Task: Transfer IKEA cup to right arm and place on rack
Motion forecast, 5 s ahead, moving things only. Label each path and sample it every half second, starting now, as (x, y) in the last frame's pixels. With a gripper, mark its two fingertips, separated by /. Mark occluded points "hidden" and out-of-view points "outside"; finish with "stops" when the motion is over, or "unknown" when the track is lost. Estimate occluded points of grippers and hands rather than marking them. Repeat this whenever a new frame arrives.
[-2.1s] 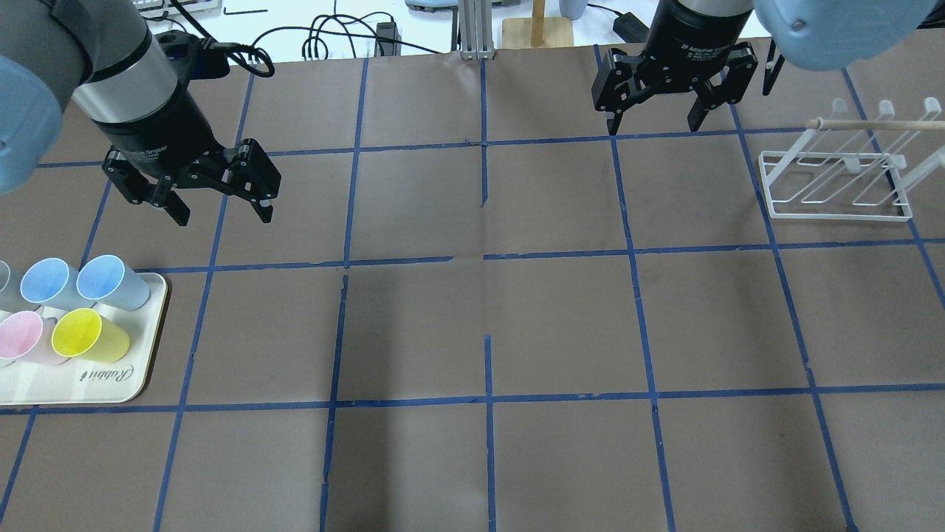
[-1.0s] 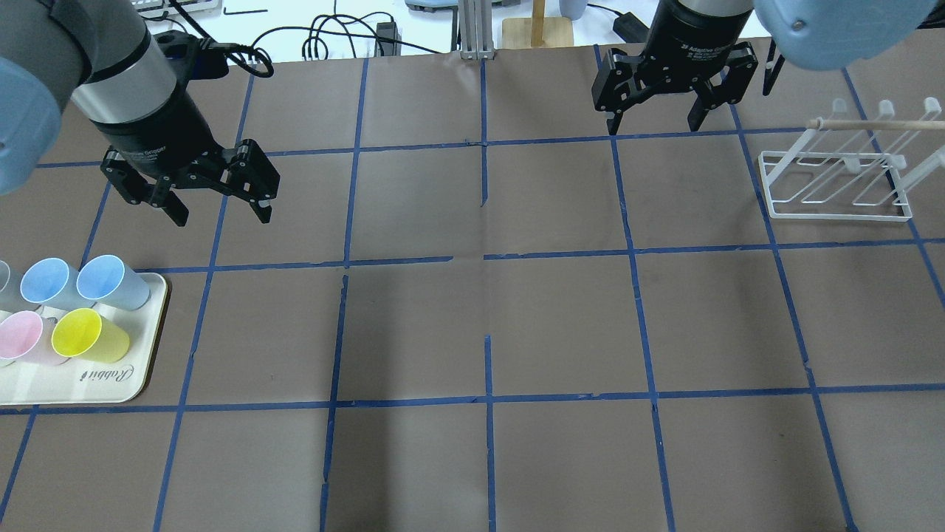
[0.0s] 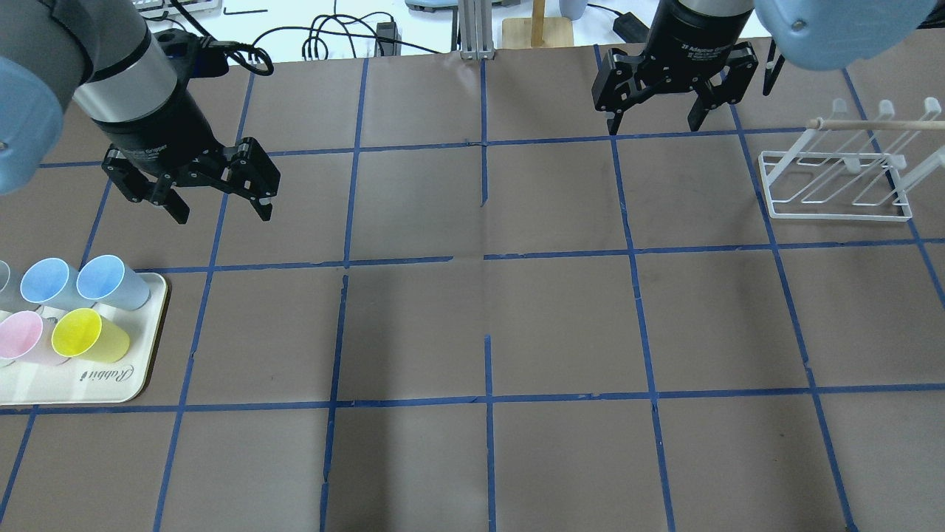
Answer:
robot's left gripper: (190, 218)/(265, 215) (189, 217)/(265, 214) (190, 218)/(266, 215) (190, 217)/(266, 214) (189, 217)/(265, 214) (189, 217)/(265, 214) (190, 216)/(265, 213) (189, 216)/(265, 213) (190, 215)/(265, 213) (189, 215)/(265, 212) (165, 195)/(235, 198)

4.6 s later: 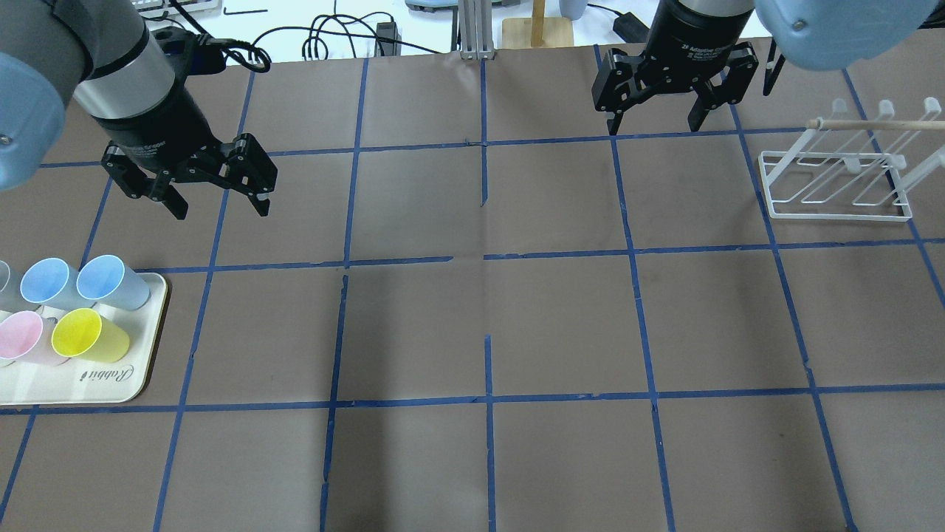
light blue plastic cup: (114, 282) (114, 282) (114, 282) (114, 282) (114, 282) (114, 282) (114, 282) (114, 282) (117, 282) (123, 258) (131, 221)
robot's left gripper: (188, 213)/(263, 210) (154, 193)/(223, 198) (80, 195)/(135, 212) (45, 219)/(85, 243) (48, 232)/(79, 263) (67, 237)/(93, 269) (81, 245)/(105, 276) (90, 253)/(112, 282) (106, 268)/(111, 276) (109, 262)/(110, 263) (123, 217)/(124, 217)

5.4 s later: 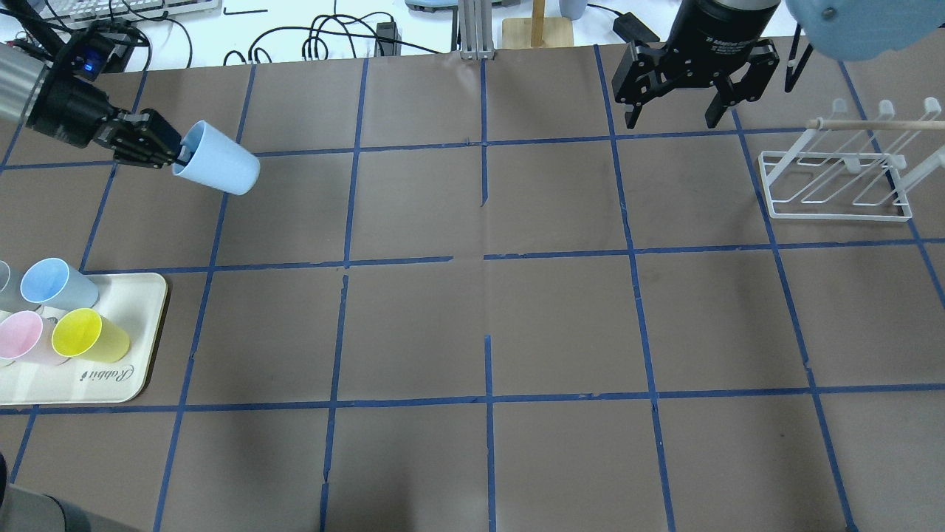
light blue plastic cup: (216, 158) (323, 106) (427, 79) (517, 61) (557, 62) (567, 63) (571, 62) (573, 60) (574, 59) (619, 78) (704, 115)
robot's left gripper: (205, 169)/(206, 169) (318, 127)/(318, 125) (437, 106)/(437, 103) (525, 92)/(525, 89) (561, 97)/(560, 94) (565, 101)/(565, 98) (571, 96)/(571, 93) (571, 96)/(571, 92) (568, 125)/(559, 67) (533, 142)/(520, 56) (400, 195)/(411, 123)
robot's right gripper: (631, 122)/(705, 123) (654, 98)/(718, 118) (640, 45)/(679, 99) outside/(621, 69) (602, 2)/(603, 83) outside/(601, 72) outside/(600, 74) (592, 15)/(593, 69) (593, 13)/(595, 67) (639, 25)/(643, 74) (712, 87)/(737, 114)

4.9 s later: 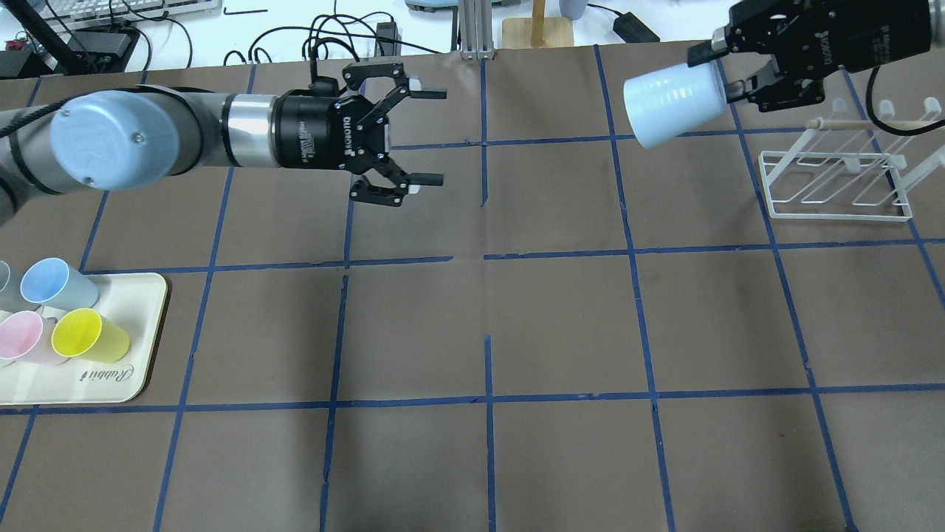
light blue plastic cup: (675, 103) (784, 147) (843, 140) (864, 148) (865, 160) (855, 164) (842, 174) (837, 180) stops
robot's left gripper: (443, 177)/(446, 100) (275, 233)/(316, 186) (145, 238)/(216, 219) (165, 232)/(246, 225) (224, 230)/(299, 226) (225, 211)/(296, 210) (216, 212)/(287, 210) stops
robot's right gripper: (688, 61)/(705, 97) (780, 120)/(819, 130) (836, 114)/(881, 114) (856, 118)/(902, 117) (860, 135)/(904, 136) (848, 140)/(889, 141) (839, 128)/(899, 131) (871, 97)/(942, 101) (877, 104)/outside (733, 122)/(815, 121) (629, 133)/(710, 130)

